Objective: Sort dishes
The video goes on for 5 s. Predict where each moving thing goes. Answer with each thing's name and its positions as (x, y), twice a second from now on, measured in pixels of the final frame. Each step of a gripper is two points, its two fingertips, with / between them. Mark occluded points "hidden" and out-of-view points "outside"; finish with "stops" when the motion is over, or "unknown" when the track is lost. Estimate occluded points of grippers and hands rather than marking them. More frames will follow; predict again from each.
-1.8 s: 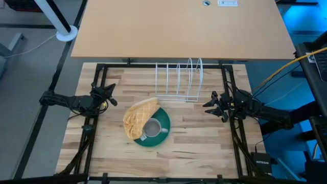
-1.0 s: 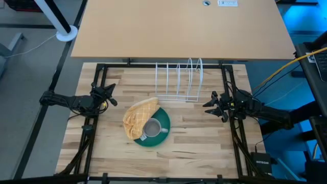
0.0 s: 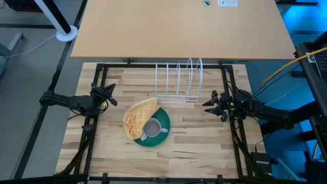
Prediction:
orange checked towel: (139, 117) (139, 117) (139, 117) (139, 117) (139, 117) (139, 117) (139, 117) (139, 117) (142, 115) (141, 106) (134, 91)
robot's left gripper: (115, 84)/(115, 84) (116, 84)/(116, 84) (124, 100)/(124, 100) (125, 102)/(125, 102) (126, 100)/(126, 101) (133, 107)/(132, 112) (136, 112)/(136, 117) (138, 115)/(138, 120) (141, 117)/(142, 118) (138, 100)/(138, 100) (116, 66)/(116, 66)
robot's right gripper: (205, 111)/(203, 106) (204, 107)/(202, 102) (206, 103)/(205, 98) stops

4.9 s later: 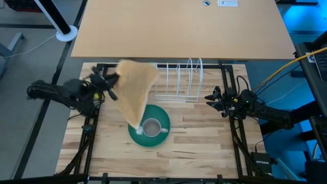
orange checked towel: (134, 89) (131, 97) (128, 106) stops
robot's left gripper: (120, 72)/(120, 72) (119, 70)/(119, 70) (125, 88)/(126, 88) stops
robot's right gripper: (206, 103)/(205, 98) (206, 101)/(205, 97) (204, 100)/(202, 96) (193, 110)/(191, 106) (173, 124)/(171, 119) (168, 136)/(166, 132) (166, 134)/(166, 129) (165, 135)/(165, 129) (163, 135)/(163, 131) (160, 134)/(160, 132) (158, 133)/(158, 131)

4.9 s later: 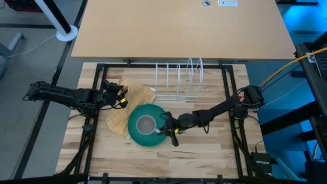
grey mug: (147, 125) (157, 114) (178, 104) (180, 111) (183, 112) (183, 114) (183, 114) (184, 115) (185, 116) (186, 118) (187, 119)
robot's left gripper: (124, 86)/(128, 90) (124, 86)/(128, 90) (124, 86)/(128, 90) (124, 86)/(128, 90) (124, 86)/(128, 90) (124, 86)/(128, 90) (124, 85)/(127, 89) (125, 83)/(128, 87) (135, 120)/(134, 125) (134, 134)/(133, 139) (134, 136)/(132, 141)
robot's right gripper: (157, 134)/(157, 132) (168, 123)/(168, 121) (187, 115)/(187, 113) (187, 121)/(187, 119) (189, 124)/(189, 121) (190, 126)/(190, 124) (190, 128)/(191, 124) (192, 131)/(192, 128) (191, 131)/(191, 128) (192, 134)/(193, 131) (192, 134)/(193, 131)

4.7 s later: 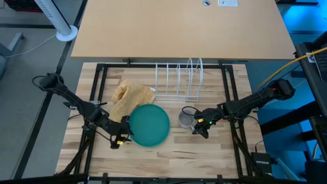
orange checked towel: (128, 107) (128, 107) (125, 105) (122, 103) (119, 101) stops
dark teal plate: (149, 125) (149, 125) (147, 123) (145, 121) (143, 119) (145, 118) (148, 114) (150, 94) (151, 79) (153, 74) (155, 73)
robot's left gripper: (134, 136)/(132, 141) (134, 136)/(132, 141) (135, 135)/(133, 139) (135, 136)/(135, 137) (138, 139)/(138, 139) (140, 136)/(140, 136) (143, 130)/(143, 130) (148, 107)/(148, 107) (149, 86)/(149, 86) (147, 80)/(147, 80) (149, 78)/(149, 78)
robot's right gripper: (193, 134)/(193, 131) (192, 133)/(192, 130) (192, 134)/(193, 130) (194, 137)/(194, 132) (194, 137)/(194, 133) (196, 136)/(197, 131) (198, 136)/(198, 132) (199, 134)/(199, 130) (199, 130)/(199, 125) (198, 128)/(198, 123) (197, 126)/(198, 120)

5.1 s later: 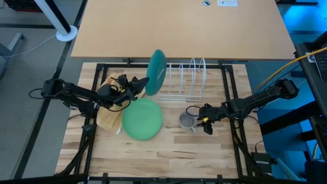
dark teal plate: (155, 73) (155, 74) (149, 75) stops
white wire dish rack: (181, 82) (175, 83) (165, 84) stops
robot's left gripper: (149, 78)/(149, 78) (152, 75)/(152, 75) (150, 74)/(150, 74) (148, 72)/(150, 73) (145, 66)/(147, 68) (149, 78)/(151, 81) (146, 74)/(148, 76) (143, 69)/(146, 71) (145, 76)/(147, 78) (145, 80)/(147, 81) (148, 78)/(148, 78)

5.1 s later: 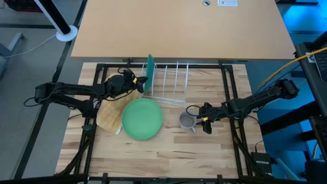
robot's left gripper: (148, 77)/(148, 77) (147, 76)/(147, 76) (138, 76)/(138, 76) (136, 79)/(136, 79) (135, 83)/(135, 83) (138, 104)/(138, 105) (144, 128)/(144, 128) (147, 130)/(147, 135) (142, 138)/(141, 144) (142, 137)/(141, 143) (141, 138)/(141, 141)

